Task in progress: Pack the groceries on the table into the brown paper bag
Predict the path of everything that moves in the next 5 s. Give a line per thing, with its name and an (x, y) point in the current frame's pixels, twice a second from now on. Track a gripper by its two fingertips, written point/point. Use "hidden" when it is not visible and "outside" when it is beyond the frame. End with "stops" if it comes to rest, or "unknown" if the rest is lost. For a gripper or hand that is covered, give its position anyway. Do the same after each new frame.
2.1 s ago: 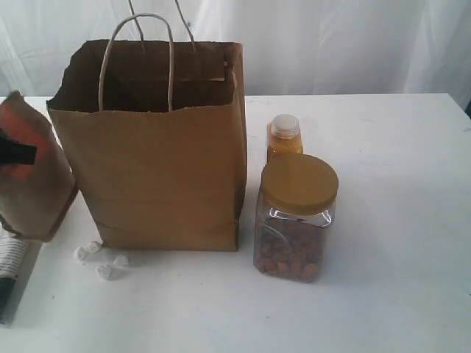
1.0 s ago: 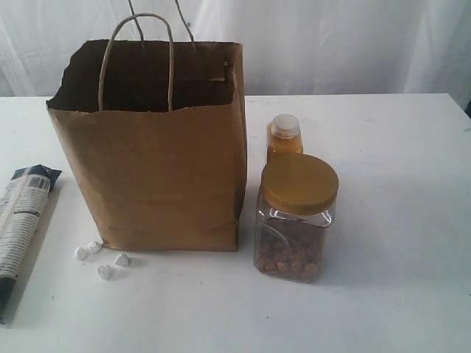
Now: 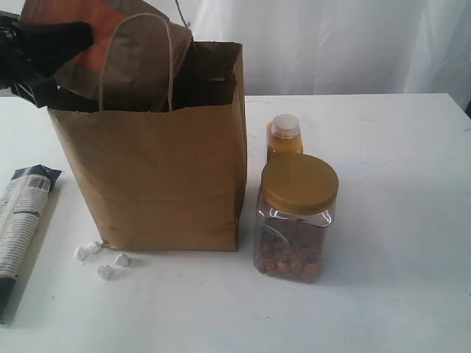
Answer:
brown pouch with red label: (110, 55) (110, 141) (127, 132) stops
robot's left gripper: outside/(93, 1) outside/(97, 1) outside outside outside outside outside outside outside outside outside

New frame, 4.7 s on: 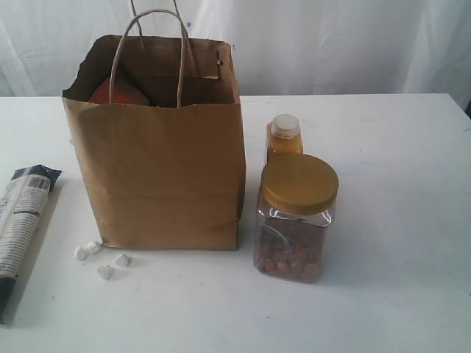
clear nut jar with gold lid: (295, 218) (295, 218) (295, 218) (295, 218) (295, 218) (295, 218) (295, 218) (303, 214) (315, 208) (328, 202) (332, 199)
robot's right gripper: outside outside outside outside outside outside (440, 205)/(440, 205) (219, 200)/(219, 200) (242, 211)/(242, 211) (356, 239)/(356, 239) (349, 233)/(350, 233)

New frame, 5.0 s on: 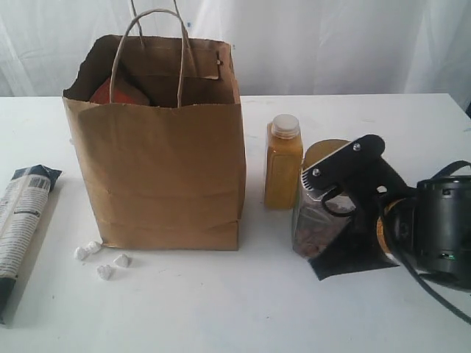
clear nut jar with gold lid: (332, 199) (335, 197) (340, 195) (373, 184) (397, 176) (397, 176) (397, 176) (397, 176) (397, 176) (397, 176) (388, 171)
robot's right gripper: (357, 230)/(357, 230) (413, 163)/(413, 163) (286, 144)/(286, 144) (383, 214)/(383, 214) (419, 270)/(419, 270) (434, 258)/(434, 258) (460, 254)/(461, 254) (420, 268)/(420, 268) (374, 230)/(442, 248) (369, 197)/(443, 180) (362, 192)/(432, 179)

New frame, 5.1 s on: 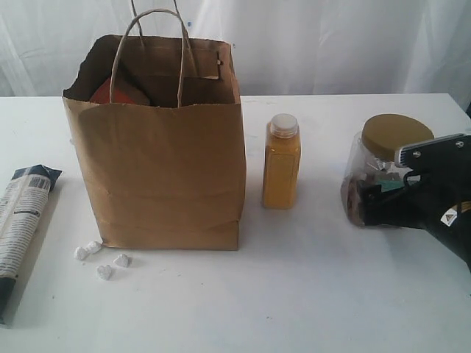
clear nut jar with gold lid: (387, 171) (381, 169) (386, 171) (394, 171) (405, 173) (405, 135) (373, 41) (256, 18) (179, 6) (171, 27) (163, 49)
robot's right gripper: (360, 188)/(429, 175) (346, 179)/(411, 170) (358, 173)/(417, 172) (370, 161)/(429, 166) (382, 185)/(446, 185) (392, 106)/(462, 99) (362, 6)/(426, 6) outside outside outside (145, 32)/outside

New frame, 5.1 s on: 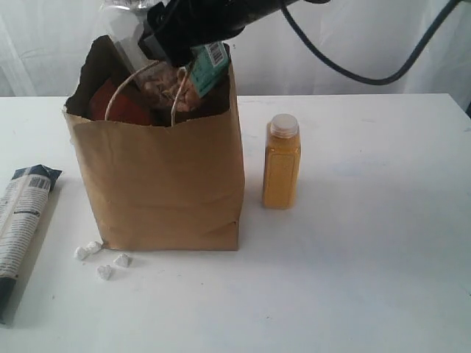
clear nut jar with gold lid: (162, 53) (164, 60) (168, 72) (172, 81) (171, 84) (172, 86) (174, 89) stops
robot's right gripper: (148, 45)/(197, 11) (156, 56)/(200, 19) (163, 80)/(203, 42) (169, 91)/(208, 51) (168, 88)/(207, 49) (162, 83)/(211, 35) (146, 4)/outside outside outside (350, 57)/(351, 57) (348, 143)/(348, 143)

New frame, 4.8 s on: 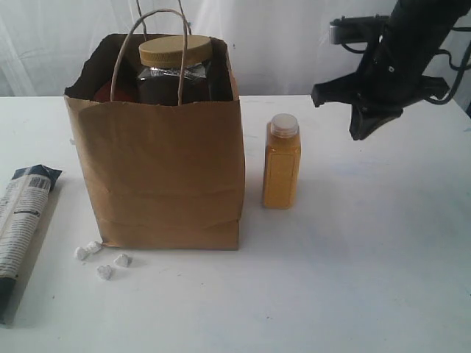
yellow bottle with white cap: (281, 163) (281, 163) (281, 163) (281, 163) (281, 163) (283, 163) (288, 165) (293, 166) (304, 154) (321, 133) (319, 90)
robot's right gripper: (352, 133)/(352, 133) (314, 138)/(325, 137) (284, 118)/(329, 114) (269, 106)/(317, 101) (253, 131)/(298, 128) (261, 150)/(304, 148) (271, 155)/(309, 153) (285, 152)/(320, 144) (289, 159)/(322, 151) (304, 130)/(342, 121) (310, 58)/(354, 50)

